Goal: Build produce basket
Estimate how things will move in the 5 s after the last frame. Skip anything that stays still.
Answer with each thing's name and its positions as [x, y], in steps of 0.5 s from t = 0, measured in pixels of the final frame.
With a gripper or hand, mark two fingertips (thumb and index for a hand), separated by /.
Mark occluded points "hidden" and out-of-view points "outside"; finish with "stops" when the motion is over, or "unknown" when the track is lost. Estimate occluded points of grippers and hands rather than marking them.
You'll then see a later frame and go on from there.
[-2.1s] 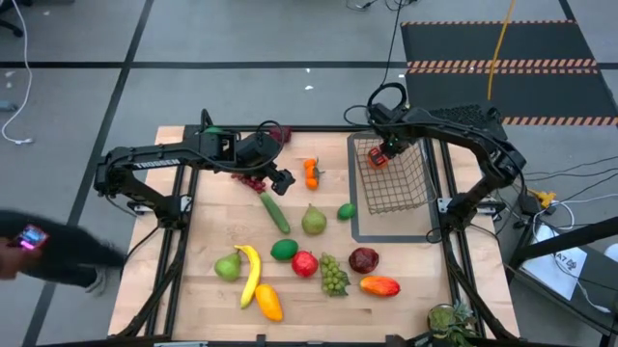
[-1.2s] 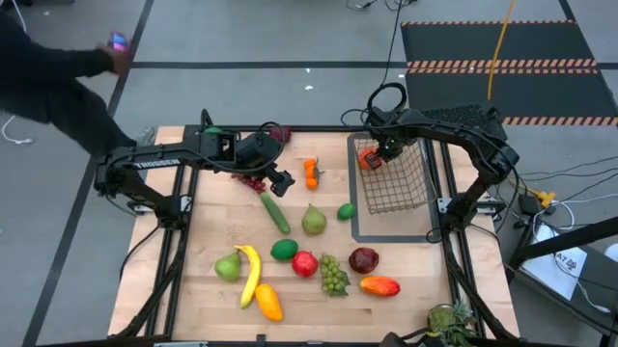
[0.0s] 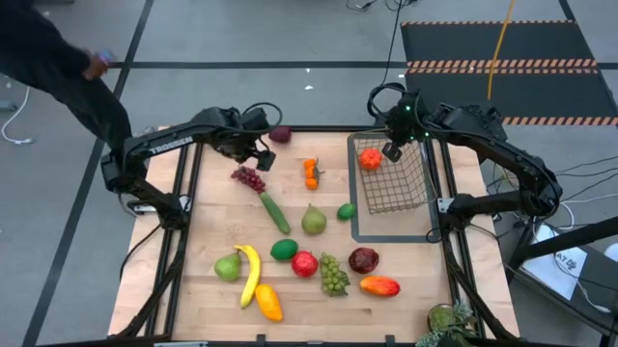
person's hand: [99, 57]/[108, 64] [97, 63]/[107, 72] [95, 70]/[105, 80] [74, 39]/[86, 51] [52, 45]/[63, 58] [66, 62]/[78, 76] [95, 75]/[107, 89] [150, 66]/[160, 81] [185, 67]/[191, 82] [230, 22]/[238, 37] outside
robot's left gripper: [243, 159]/[265, 167] [242, 177]/[266, 175] [260, 200]/[283, 201] [267, 228]/[280, 246] [293, 246]/[303, 266] [320, 264]/[328, 281] [303, 262]/[321, 276] [293, 273]/[314, 290] [291, 268]/[315, 279] [306, 236]/[329, 247] [307, 235]/[326, 249]
robot's right gripper: [384, 134]/[384, 134] [382, 138]/[382, 138] [381, 136]/[381, 136] [373, 153]/[373, 153] [371, 159]/[371, 159] [387, 176]/[387, 176] [392, 176]/[392, 176] stops

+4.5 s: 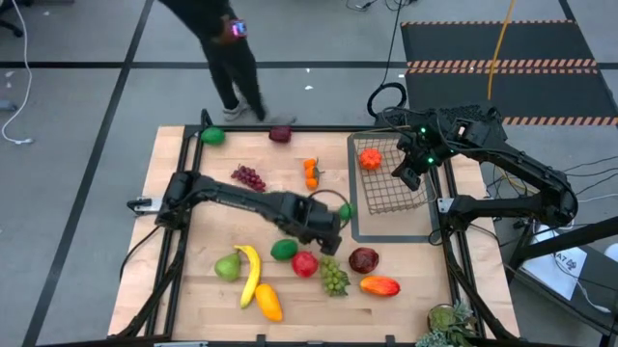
robot's left gripper: [306, 236]/[329, 247] [307, 235]/[326, 249] [309, 243]/[321, 254] [309, 245]/[319, 254] [309, 248]/[318, 255] [309, 250]/[317, 256] [307, 253]/[317, 260] stops

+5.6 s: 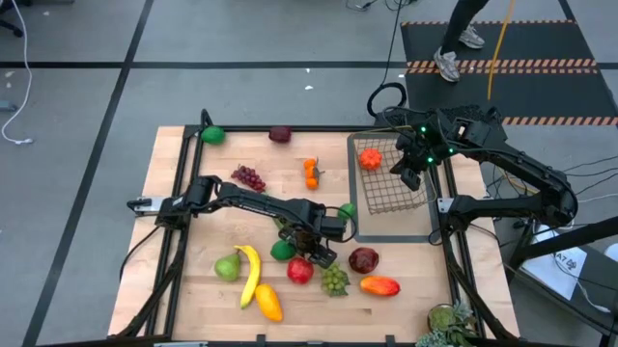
red pomegranate: [299, 271] [298, 274] [298, 275] [298, 275] [298, 276] [299, 276] [300, 273] [306, 271] [308, 265] [307, 258] [307, 258]
robot's left gripper: [303, 257]/[311, 263] [303, 263]/[313, 271] [305, 265]/[313, 271] [306, 266]/[312, 271] [307, 267]/[310, 271] [308, 268]/[309, 269] [309, 266]/[309, 266] [314, 255]/[314, 255] [316, 252]/[319, 256] [323, 236]/[329, 244] [321, 237]/[327, 246]

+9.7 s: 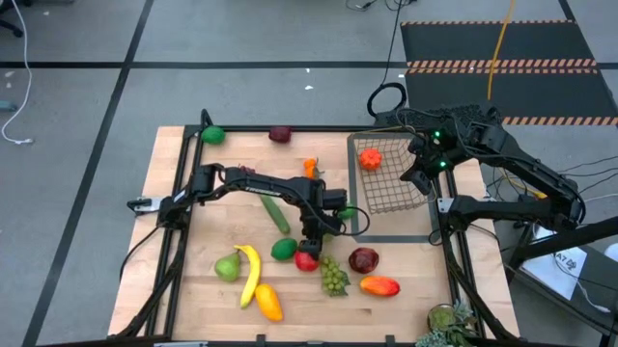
red pomegranate: [306, 257] [303, 262] [302, 263] [302, 264] [299, 268] [305, 268] [306, 268] [307, 269] [307, 269] [308, 266] [308, 253]
robot's left gripper: [319, 252]/[316, 261] [316, 256]/[316, 265] [309, 258]/[310, 264] [315, 257]/[315, 259] [308, 262]/[308, 262] [300, 270]/[300, 270] [303, 274]/[303, 274] [311, 250]/[313, 254] [311, 256]/[311, 256] [305, 273]/[305, 273] [296, 284]/[297, 285]

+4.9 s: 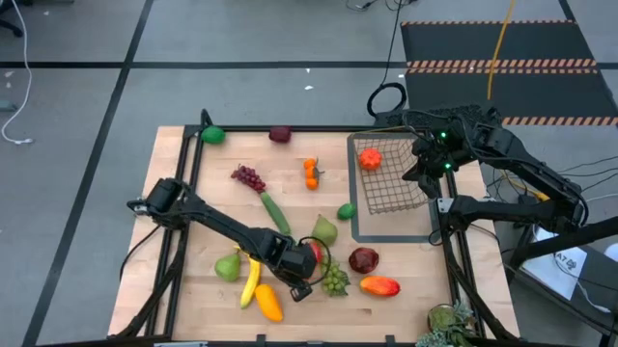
red pomegranate: [308, 254] [308, 250] [308, 251] [308, 251] [308, 251] [308, 251] [309, 252] [309, 252] [309, 251] [317, 241] [338, 200]
robot's left gripper: [300, 282]/[300, 282] [305, 287]/[305, 288] [301, 243]/[303, 252] [304, 242]/[304, 251] [303, 244]/[303, 251] [303, 244]/[302, 252] [305, 245]/[305, 253] [307, 245]/[306, 253] [306, 247]/[306, 252] [311, 244]/[311, 245] [331, 198]/[331, 198]
robot's right gripper: [402, 179]/[402, 179] [402, 179]/[402, 179] [402, 179]/[402, 179] [403, 180]/[403, 180] [402, 179]/[402, 179] [402, 178]/[402, 178] [401, 178]/[401, 178] [401, 177]/[401, 177] [401, 177]/[401, 177] [401, 176]/[401, 176] [395, 165]/[395, 165]

